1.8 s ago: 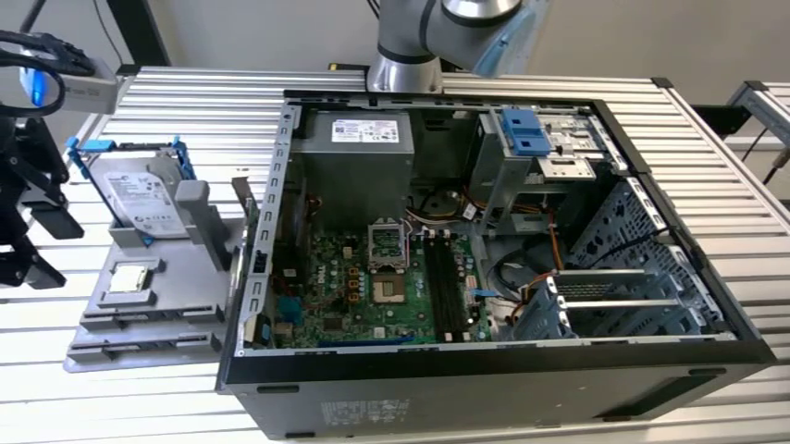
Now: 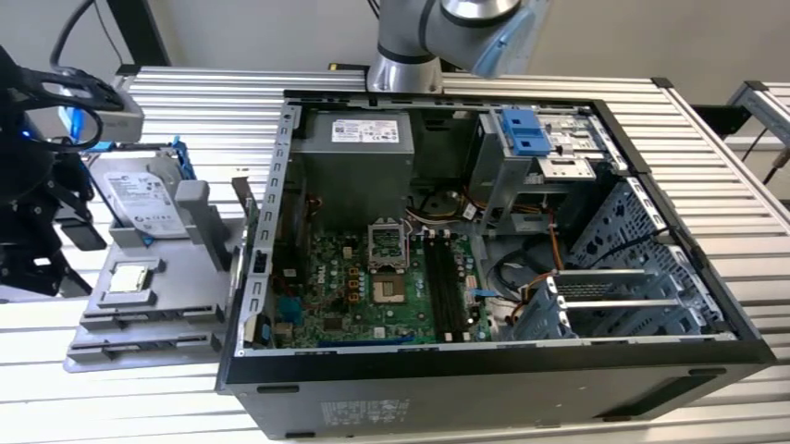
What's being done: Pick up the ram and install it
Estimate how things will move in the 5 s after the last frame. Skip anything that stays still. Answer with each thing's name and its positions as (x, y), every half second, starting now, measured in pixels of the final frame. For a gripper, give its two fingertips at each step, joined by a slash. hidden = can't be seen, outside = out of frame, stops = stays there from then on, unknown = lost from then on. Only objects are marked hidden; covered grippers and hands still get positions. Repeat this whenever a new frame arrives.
black robot gripper: (102, 247)/(89, 292) (109, 250)/(97, 295) (115, 255)/(104, 299) (117, 263)/(106, 307) (117, 277)/(106, 322) (118, 289)/(107, 334) (122, 296)/(111, 341) (125, 303)/(115, 348) (128, 312)/(120, 356) (134, 316)/(125, 360) (139, 319)/(130, 362)

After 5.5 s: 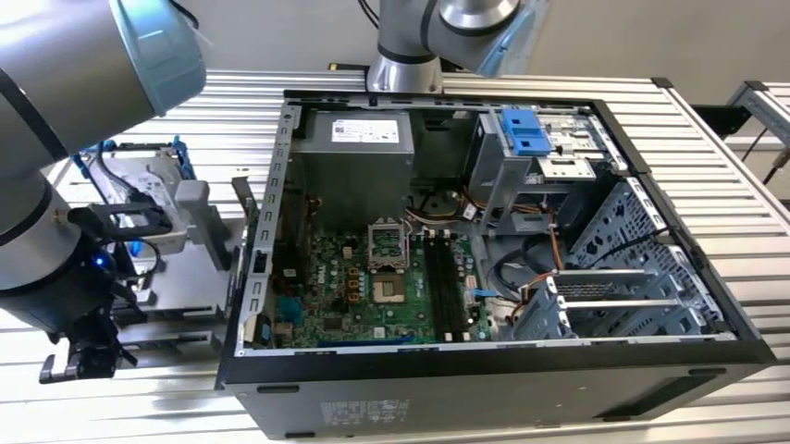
black robot gripper: (144, 321)/(136, 364) (146, 321)/(137, 364) (147, 322)/(138, 365) (149, 323)/(139, 365) (149, 323)/(139, 365) (148, 324)/(139, 364) (146, 331)/(140, 356) (145, 335)/(141, 351) stops

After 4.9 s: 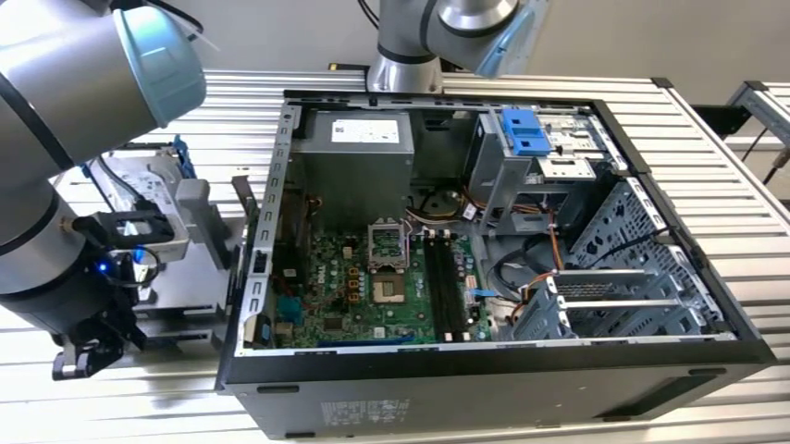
RAM stick: (142, 344) (140, 342) (130, 332) (121, 323) (113, 314) (105, 303) (96, 294) (85, 281) (69, 263) (53, 245) (32, 225)
black robot gripper: (144, 340)/(142, 345) (143, 338)/(141, 344) (134, 329)/(131, 335) (124, 319)/(122, 325) (115, 309)/(112, 315) (104, 298)/(101, 305) (94, 289)/(92, 295) (81, 276)/(79, 282) (63, 258)/(61, 264) (46, 239)/(43, 245) (24, 219)/(22, 225)

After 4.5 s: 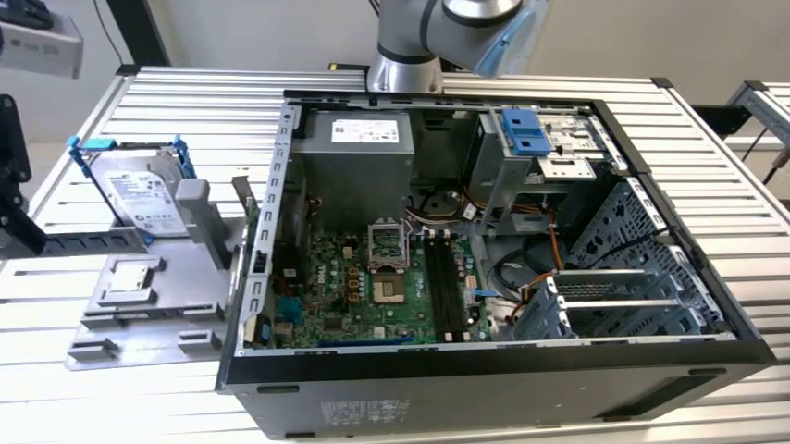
RAM stick: (53, 245) (32, 225) (21, 215) (17, 211) (47, 211) (76, 211) (106, 211) (137, 211) (170, 210) (204, 208) (237, 208)
black robot gripper: (46, 239)/(43, 245) (24, 219)/(22, 225) (14, 209)/(11, 215) (10, 205)/(7, 211) (41, 205)/(39, 211) (73, 205)/(70, 211) (104, 205)/(102, 211) (137, 204)/(135, 211) (172, 203)/(169, 210) (205, 202)/(203, 208) (239, 201)/(236, 207)

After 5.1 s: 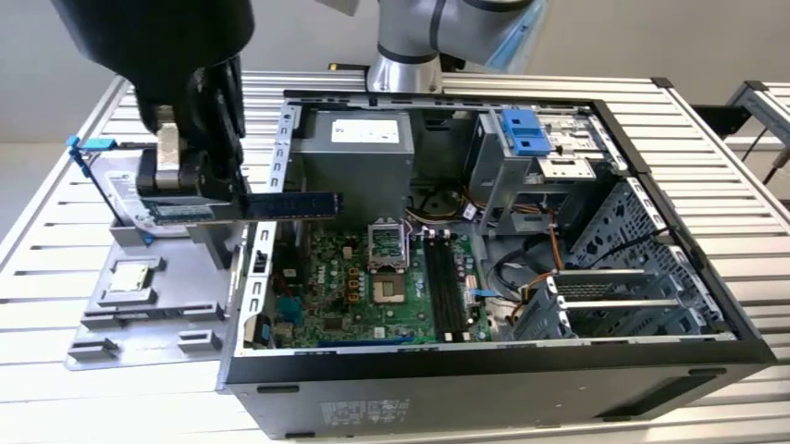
RAM stick: (243, 208) (277, 208) (310, 207) (341, 206) (372, 205) (404, 205) (435, 204) (467, 203) (498, 202) (523, 202) (543, 200)
black robot gripper: (246, 201)/(243, 207) (276, 199)/(274, 206) (307, 198)/(305, 204) (336, 198)/(335, 204) (365, 197)/(365, 203) (394, 196)/(395, 202) (423, 196)/(425, 202) (453, 196)/(455, 202) (481, 196)/(484, 202) (506, 196)/(508, 202) (524, 195)/(527, 202)

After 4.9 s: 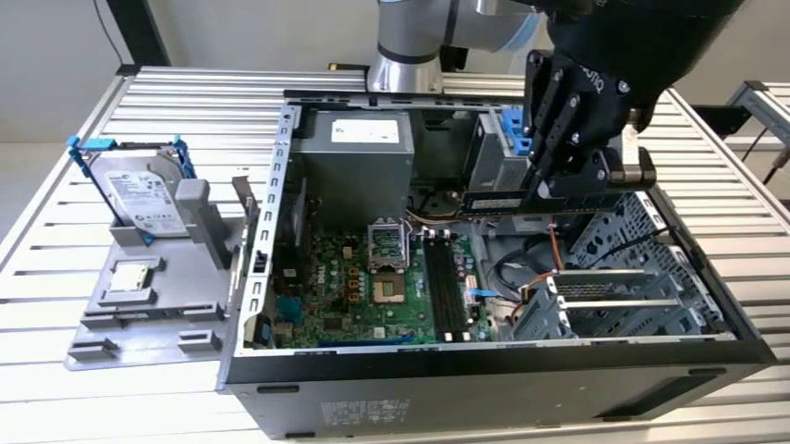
RAM stick: (543, 201) (543, 197) (540, 189) (533, 174) (526, 157) (522, 146) (521, 145) (521, 144) (520, 142) (518, 138) (516, 131)
black robot gripper: (525, 196)/(527, 202) (524, 192)/(526, 198) (521, 183)/(523, 189) (515, 166)/(517, 173) (508, 150)/(510, 156) (503, 140)/(506, 146) (503, 138)/(506, 145) (503, 137)/(505, 143) (502, 135)/(505, 141) (501, 131)/(503, 137) (499, 125)/(501, 131)

